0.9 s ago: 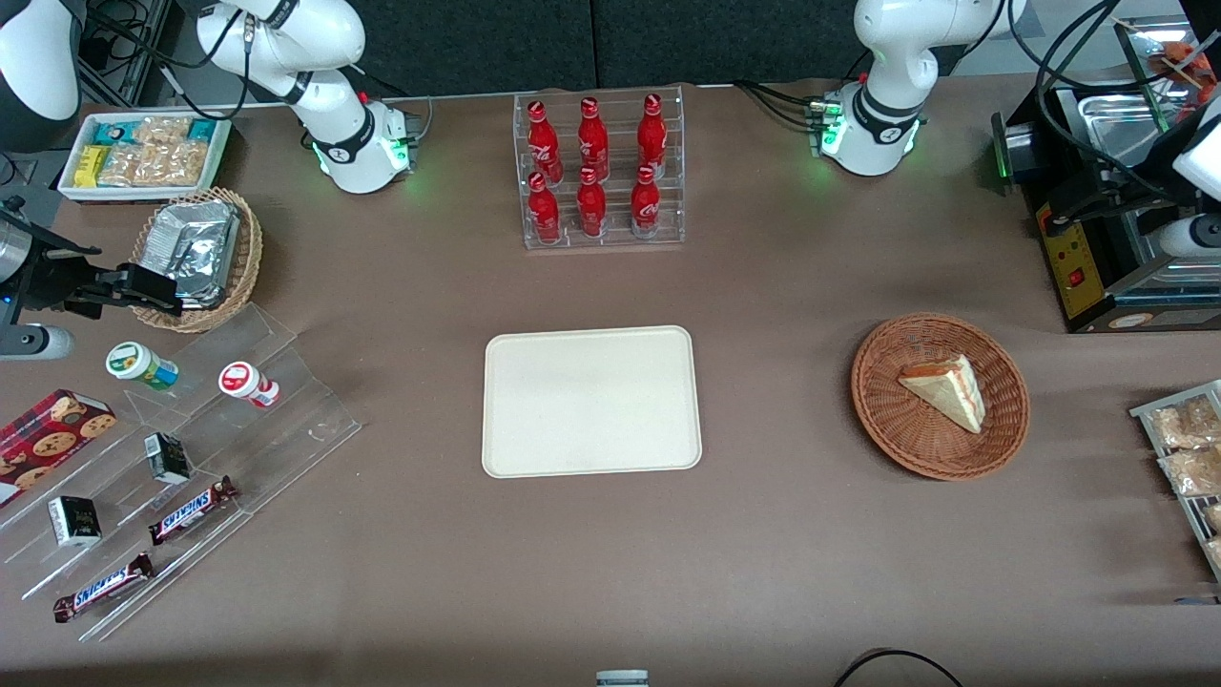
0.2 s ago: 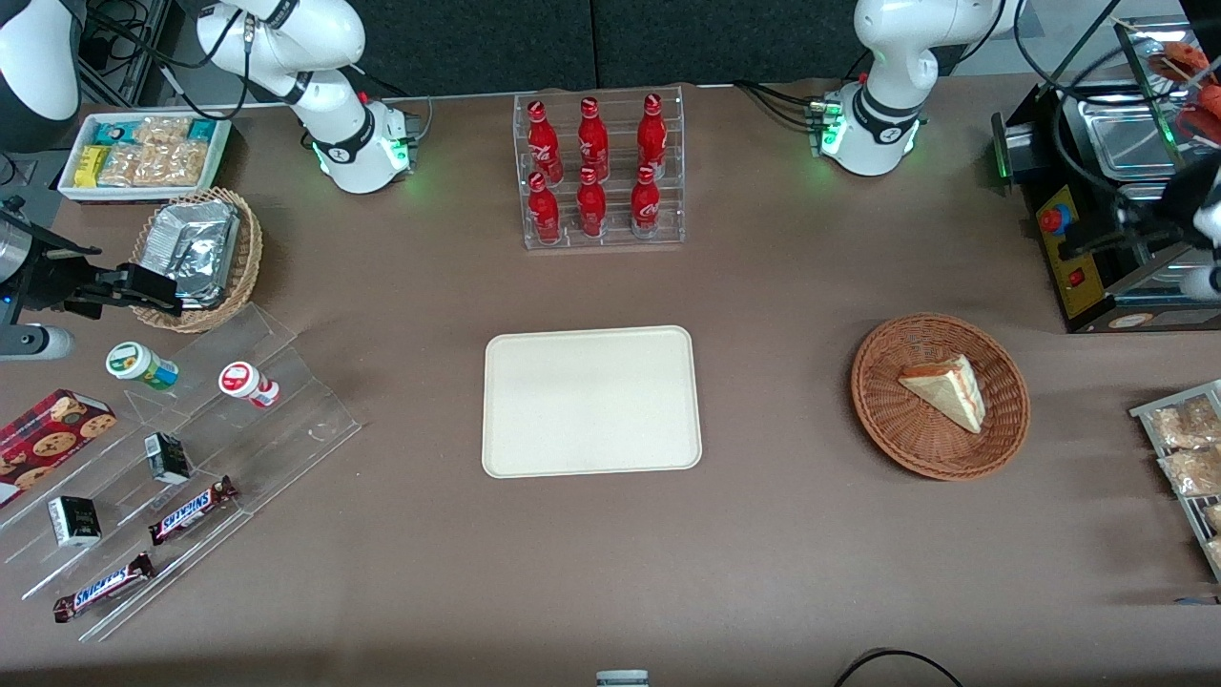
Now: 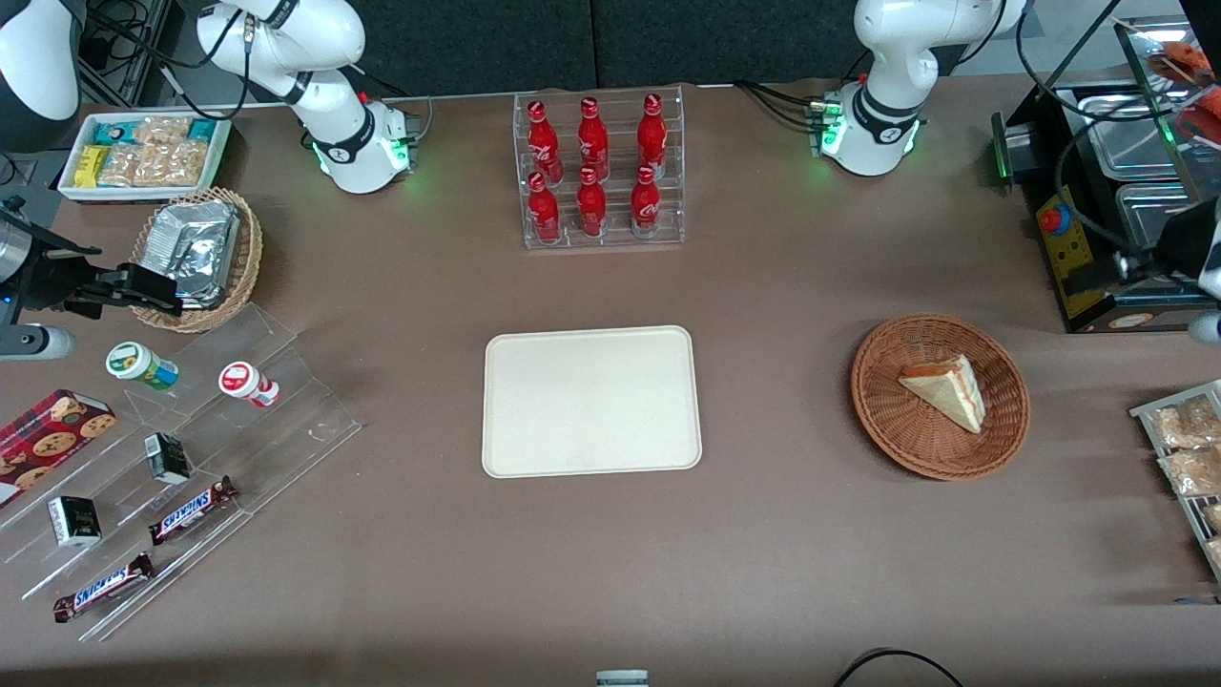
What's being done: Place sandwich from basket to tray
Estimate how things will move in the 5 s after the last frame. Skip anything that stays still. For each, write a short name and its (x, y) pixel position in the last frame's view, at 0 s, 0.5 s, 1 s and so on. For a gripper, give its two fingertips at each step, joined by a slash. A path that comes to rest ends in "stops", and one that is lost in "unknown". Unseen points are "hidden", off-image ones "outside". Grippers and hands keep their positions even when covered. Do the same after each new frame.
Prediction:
triangular sandwich: (948, 391) (948, 391) (948, 391) (948, 391) (948, 391) (948, 391) (943, 385) (930, 370) (859, 361) (734, 380) (641, 403)
gripper: (1069, 286)/(1141, 269) (1015, 360)/(1063, 324) (980, 392)/(1011, 351) (961, 395)/(988, 355) (949, 399)/(974, 358) (938, 398)/(963, 360) (939, 389)/(951, 371) (941, 369)/(950, 358) (855, 334)/(868, 325) (708, 338)/(725, 333) (628, 369)/(644, 366)

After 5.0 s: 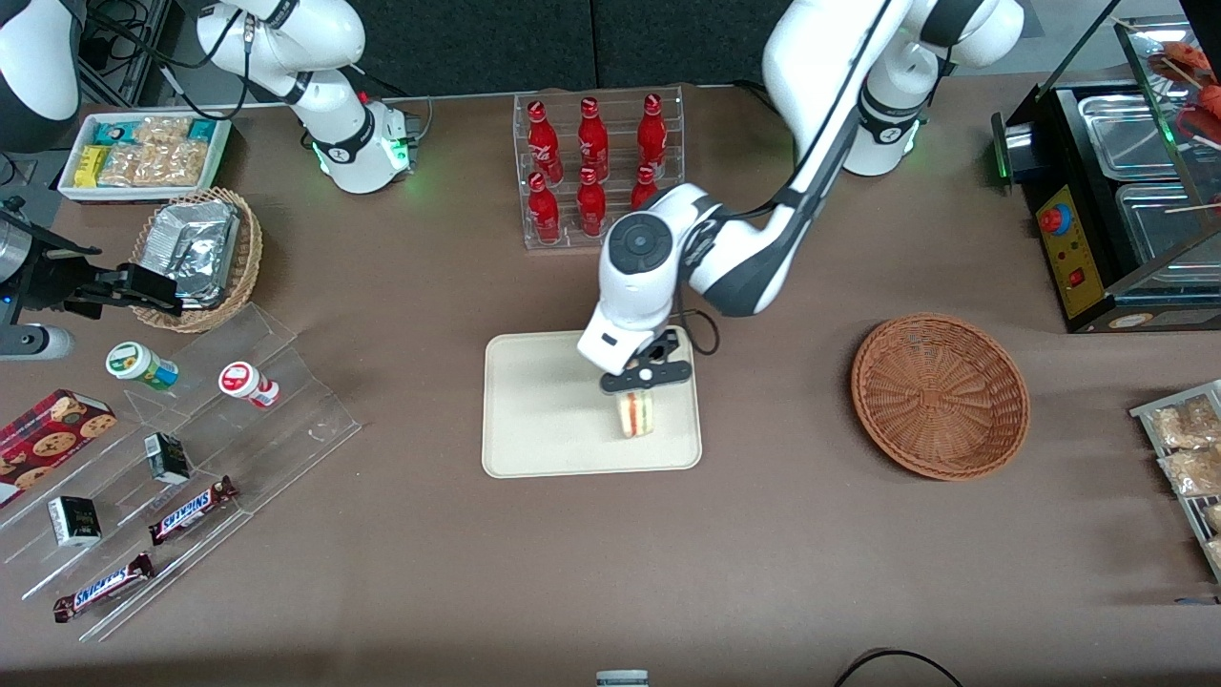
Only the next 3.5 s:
gripper: (623, 370)/(639, 368) (609, 373)/(624, 371) (598, 375)/(634, 372) (603, 374)/(660, 361) (772, 347)/(837, 320) (945, 254)/(1022, 238) (1052, 200)/(1132, 193) (1051, 197)/(1131, 192)

